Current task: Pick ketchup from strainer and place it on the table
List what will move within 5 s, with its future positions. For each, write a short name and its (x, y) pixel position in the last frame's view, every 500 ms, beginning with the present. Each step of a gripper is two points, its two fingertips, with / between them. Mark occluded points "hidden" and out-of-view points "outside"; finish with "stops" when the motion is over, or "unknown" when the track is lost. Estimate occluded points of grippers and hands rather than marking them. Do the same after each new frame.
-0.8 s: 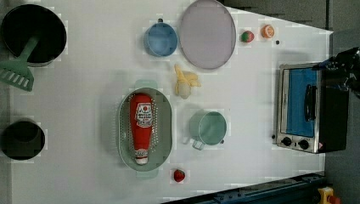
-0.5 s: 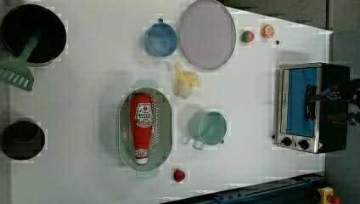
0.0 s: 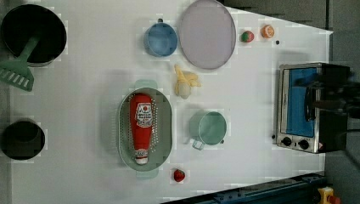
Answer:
red ketchup bottle: (142, 125) (142, 125) (142, 125) (142, 125) (142, 125) (145, 125) (152, 124) (182, 107) (223, 81) (254, 63) (249, 76)
robot gripper: (295, 83)/(313, 105) (203, 117)/(209, 128) (157, 131)/(160, 137) (146, 129)/(156, 133) (135, 128)/(151, 130) (135, 125)/(152, 126) (140, 122)/(157, 124) (169, 104)/(187, 109) (211, 77)/(230, 83) (243, 59)/(263, 66) (238, 73)/(257, 79)

